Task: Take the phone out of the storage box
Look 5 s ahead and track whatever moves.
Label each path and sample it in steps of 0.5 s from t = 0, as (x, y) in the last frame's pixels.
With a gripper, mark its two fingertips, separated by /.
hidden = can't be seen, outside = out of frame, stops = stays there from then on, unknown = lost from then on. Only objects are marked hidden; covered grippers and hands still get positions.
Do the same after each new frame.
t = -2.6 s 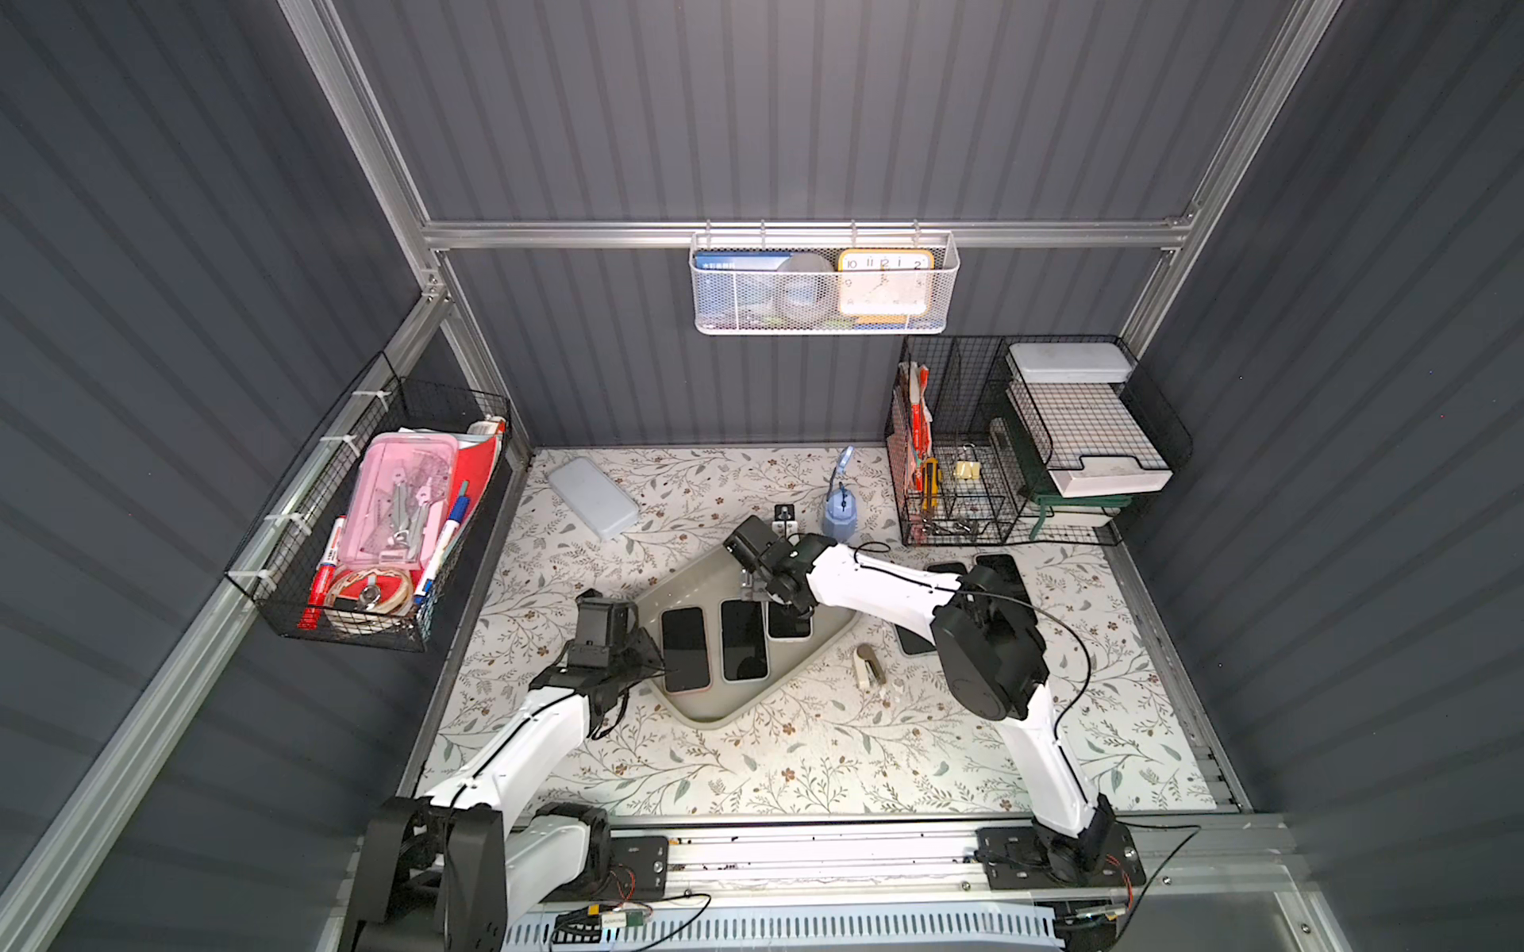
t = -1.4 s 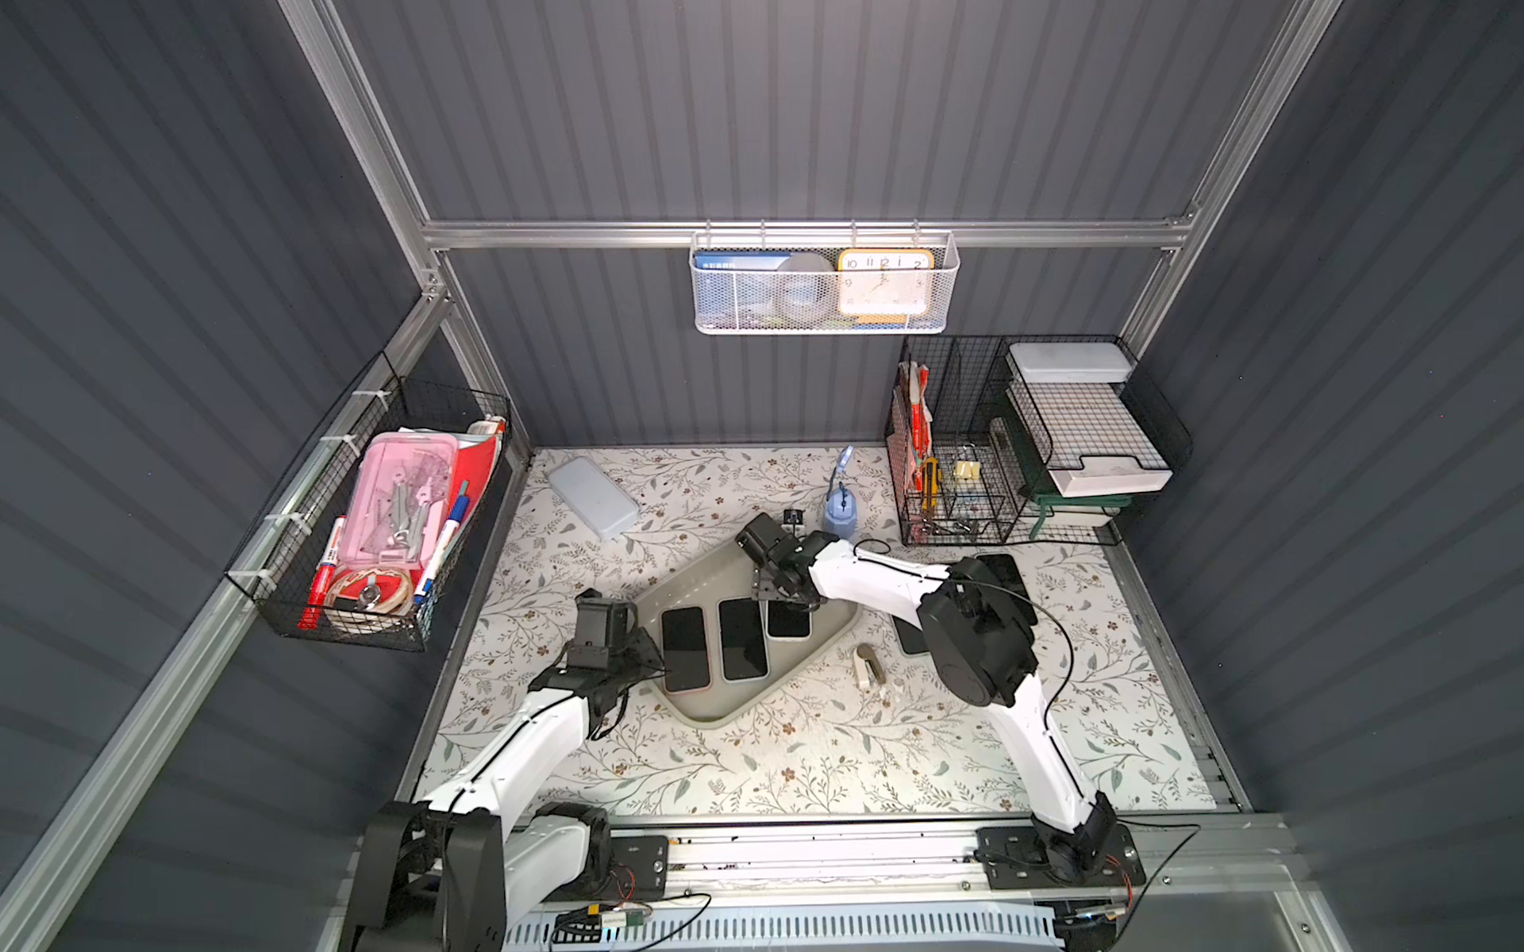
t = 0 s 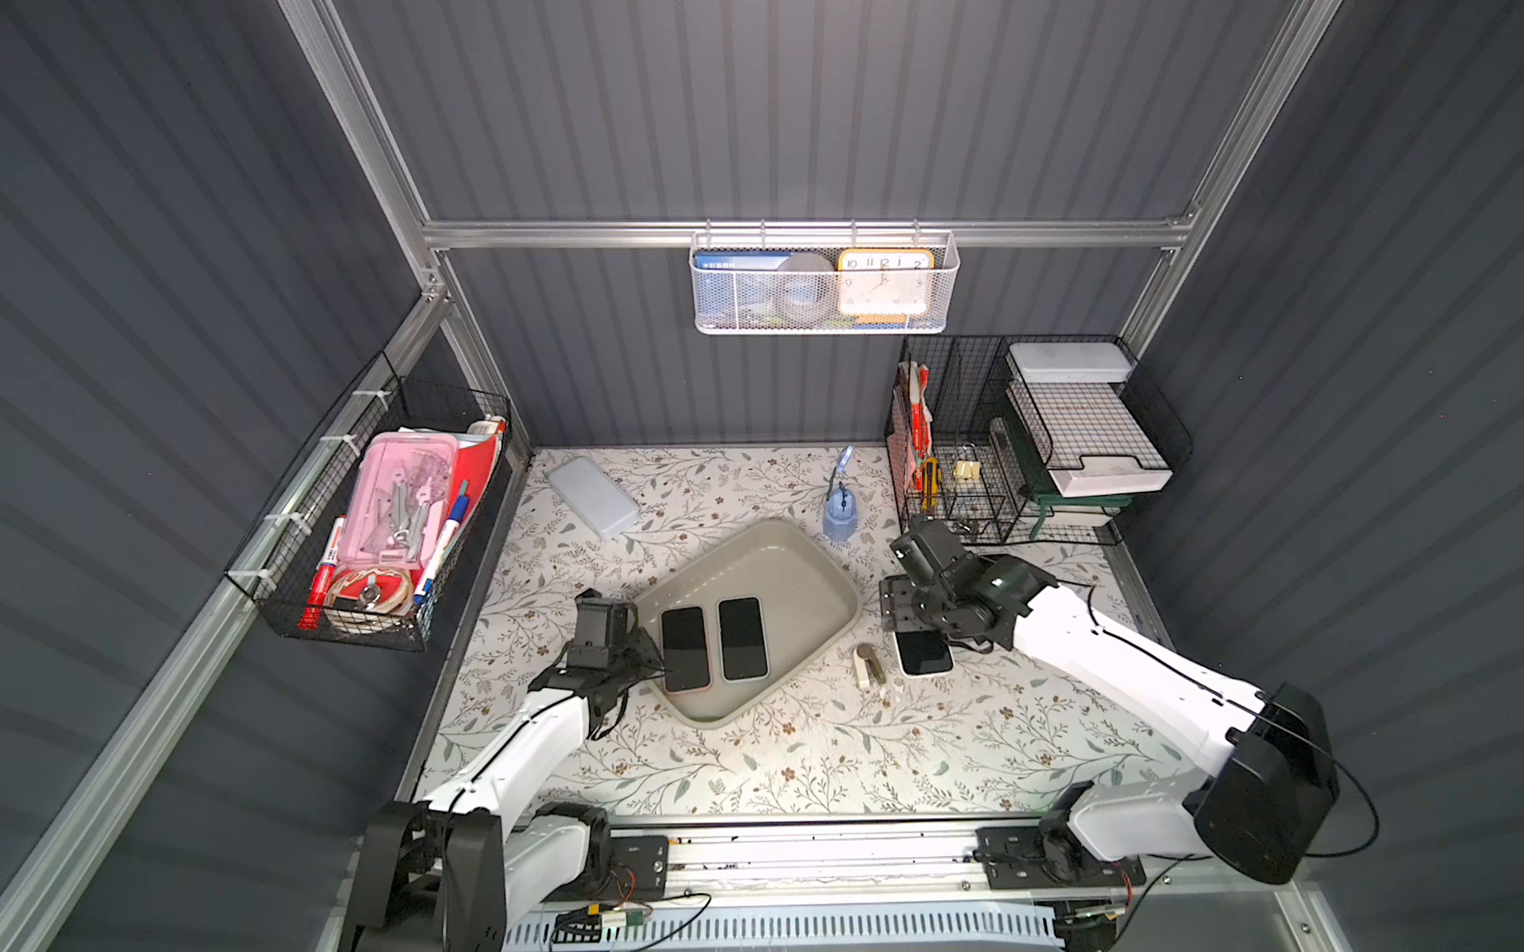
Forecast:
black phone with white rim: (919, 631) (944, 694) (940, 710) (930, 703) stops
right gripper: (891, 619)/(943, 616) (912, 678)/(969, 675) (906, 693)/(968, 689) (893, 680)/(961, 677) (881, 671)/(957, 666) (792, 651)/(851, 648) (721, 635)/(767, 634) (717, 636)/(770, 636) (717, 637)/(769, 636) (705, 631)/(755, 629) (696, 626)/(747, 620)

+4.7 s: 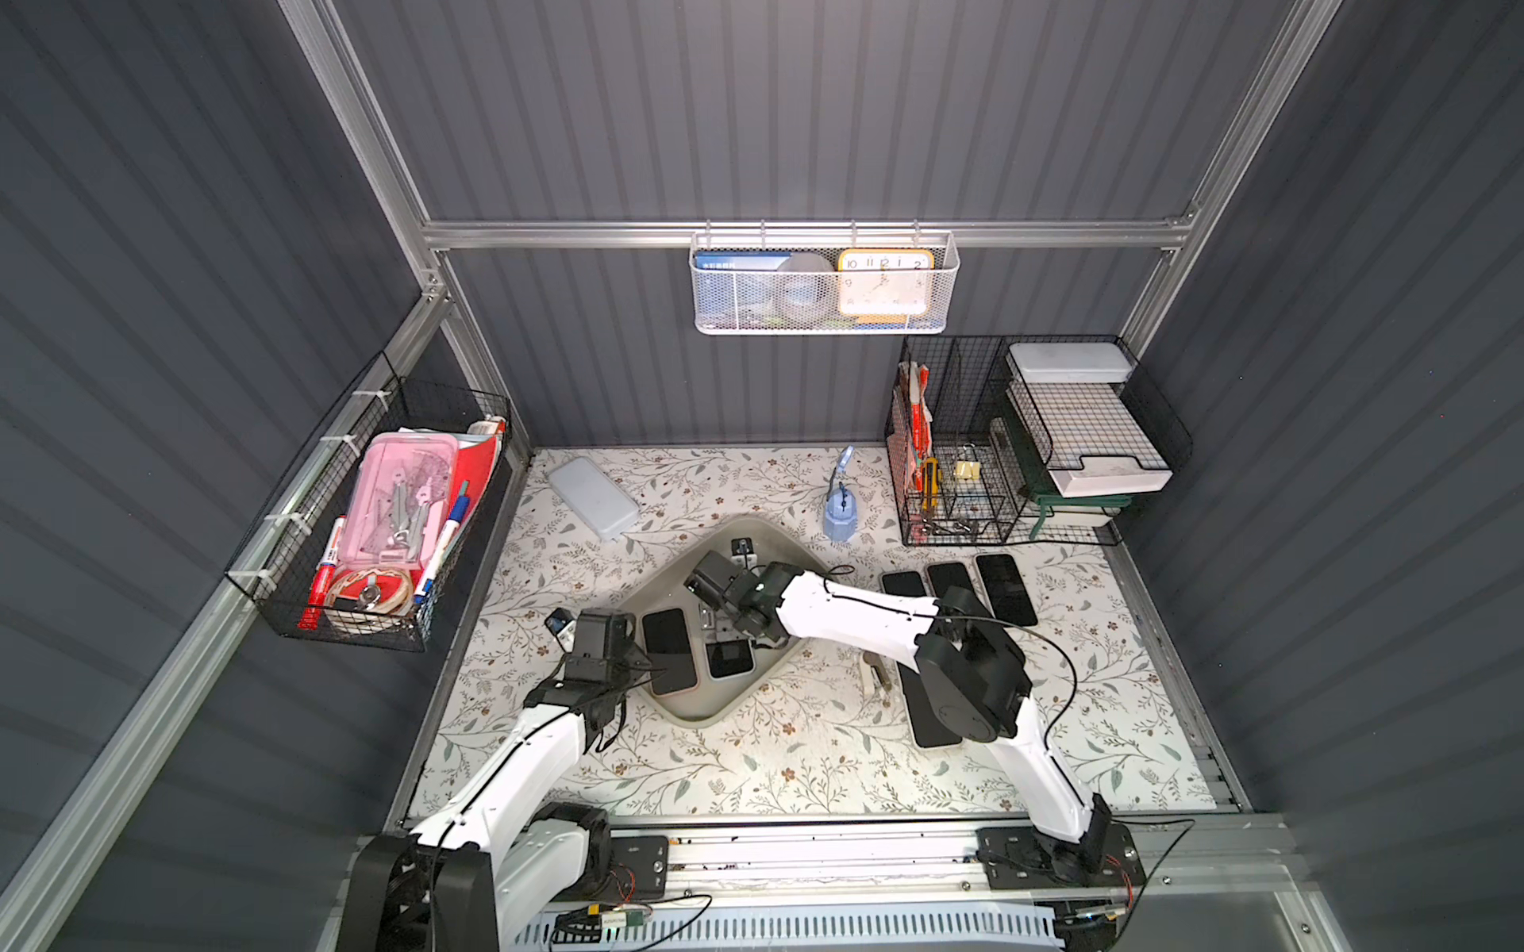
black phone with pale rim: (724, 635) (721, 631) (721, 629) (721, 626) (720, 616) (803, 596) (905, 593) (970, 622) (1003, 639) (1056, 601) (1088, 581)
right gripper: (700, 628)/(750, 626) (695, 631)/(743, 621) (697, 635)/(743, 623) (698, 634)/(743, 622) (694, 624)/(741, 610) (779, 601)/(826, 592) (881, 592)/(929, 588) (946, 617)/(994, 616) (978, 632)/(1029, 637) (1030, 594)/(1083, 601) (1064, 574)/(1112, 581)

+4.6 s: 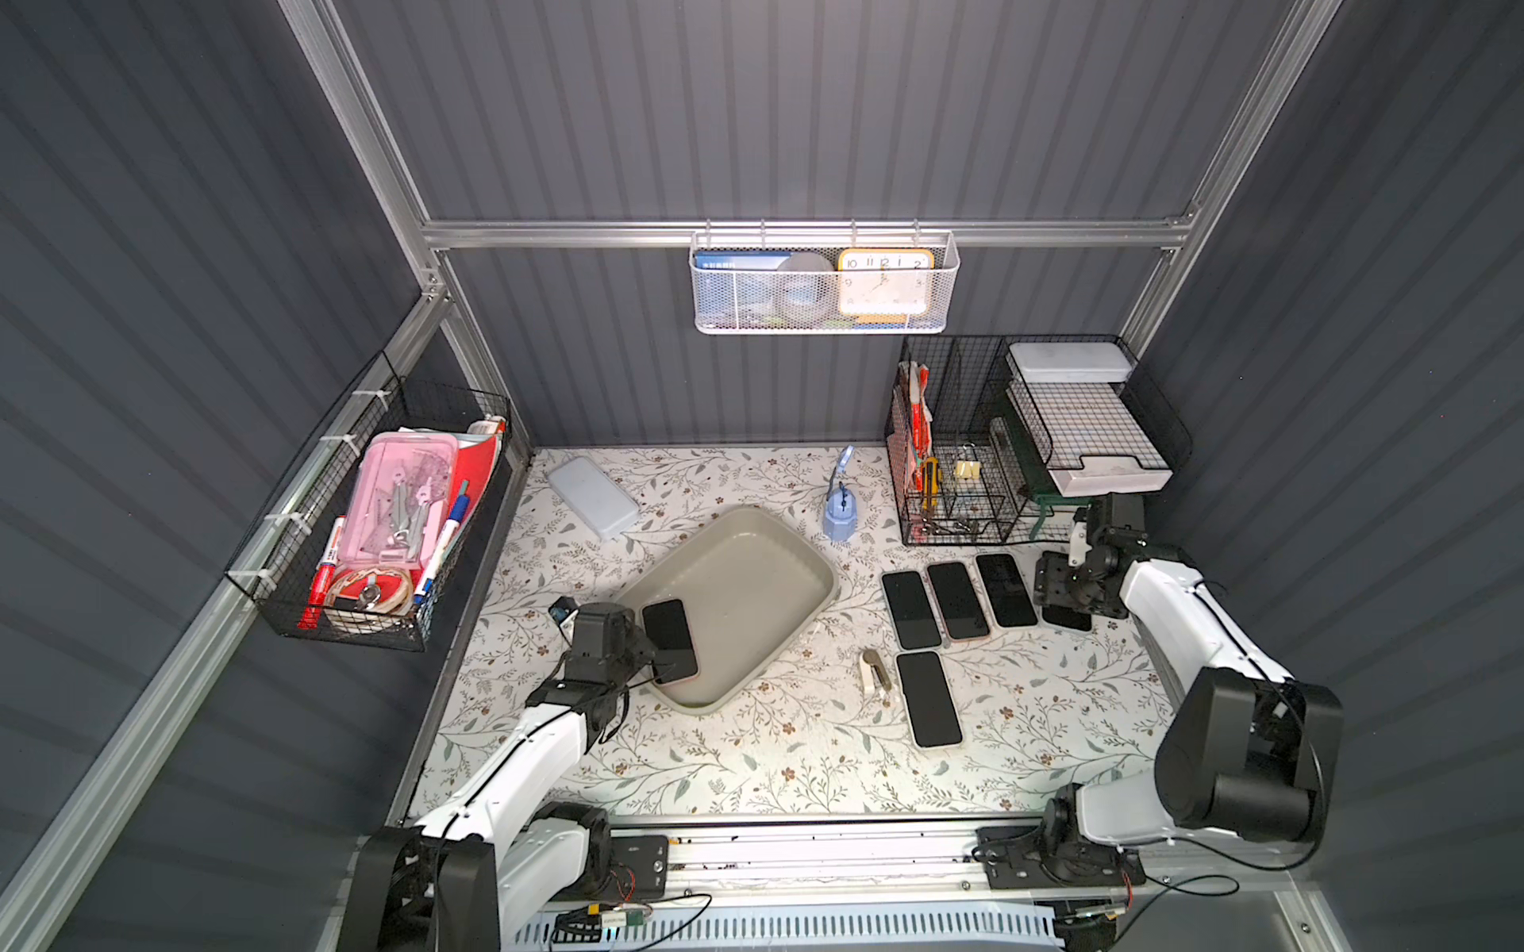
black phone with pink rim: (669, 640) (669, 640) (669, 640) (669, 640) (669, 641) (668, 642) (667, 642) (664, 643) (676, 645) (707, 638) (707, 640)
right gripper: (1041, 585)/(1093, 593) (1069, 571)/(1117, 578) (1054, 570)/(1103, 575) (1039, 569)/(1089, 572) (930, 588)/(980, 588) (797, 613)/(847, 610) (665, 638)/(715, 631) (633, 645)/(683, 635) (645, 645)/(698, 640) (679, 638)/(731, 628) (680, 645)/(729, 630)

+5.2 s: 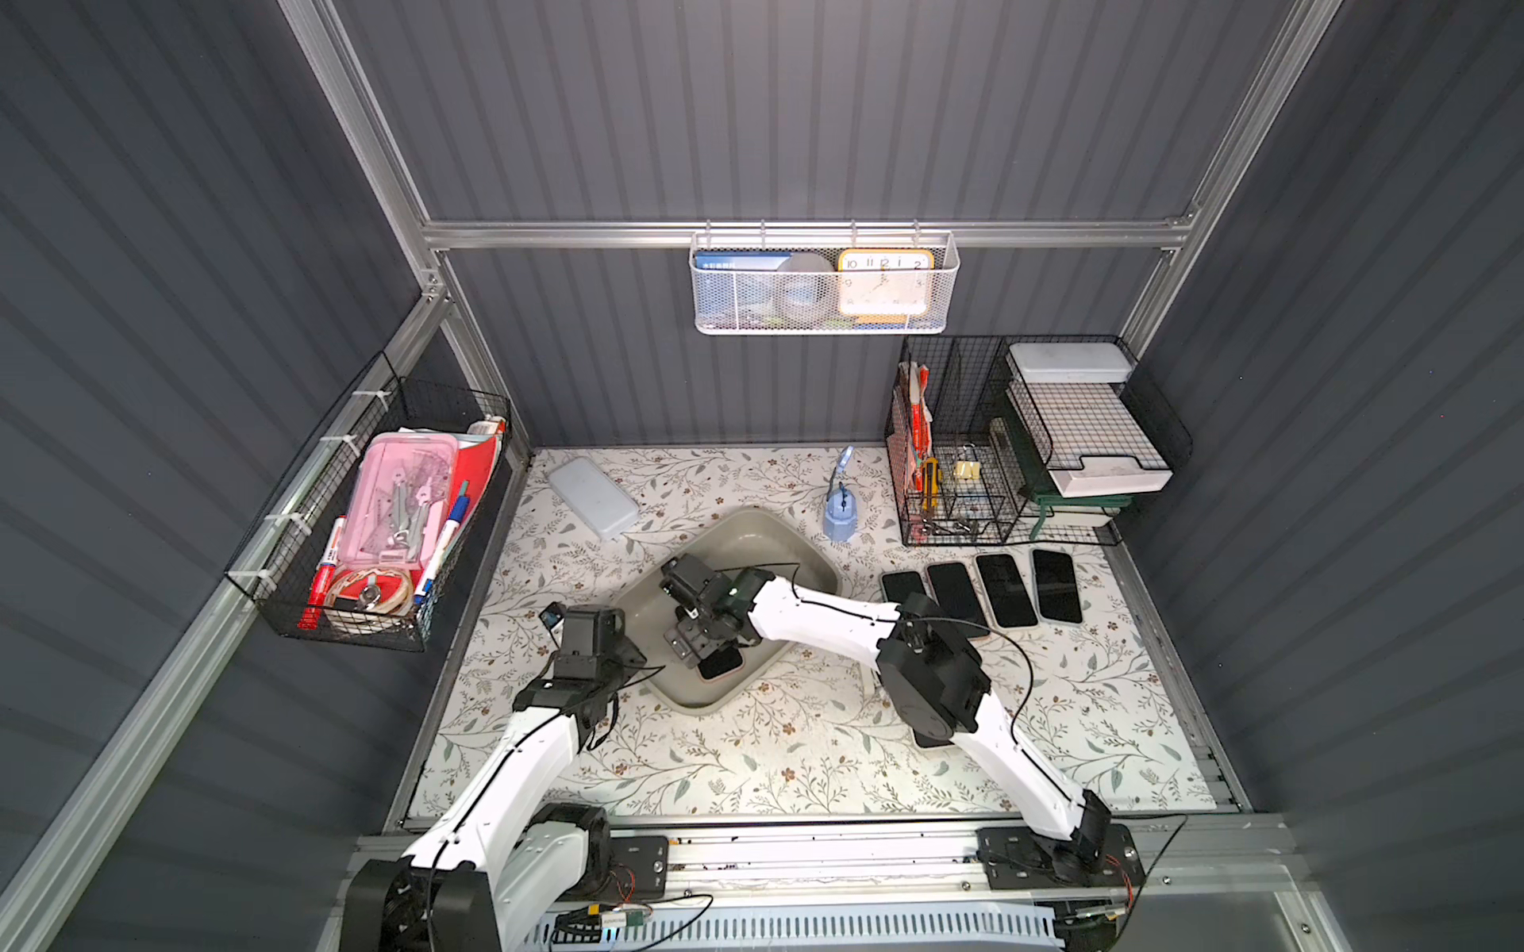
black phone with pink rim: (707, 640) (707, 640) (709, 638) (750, 577) (884, 604) (959, 652) (986, 674) (995, 678) stops
left gripper: (645, 657)/(636, 669) (645, 657)/(636, 669) (645, 657)/(636, 669) (651, 651)/(642, 665) (649, 619)/(658, 643) (648, 605)/(664, 635) (648, 602)/(665, 633) (649, 602)/(666, 633) (650, 602)/(667, 633) (643, 589)/(660, 624) (640, 572)/(655, 610)
right gripper: (681, 647)/(729, 631) (681, 652)/(731, 635) (683, 650)/(733, 634) (724, 585)/(774, 572) (856, 607)/(910, 599) (930, 650)/(987, 646) (958, 666)/(1017, 670) (966, 665)/(1029, 679) (975, 664)/(1041, 688) (984, 625)/(1044, 642) (983, 586)/(1037, 595)

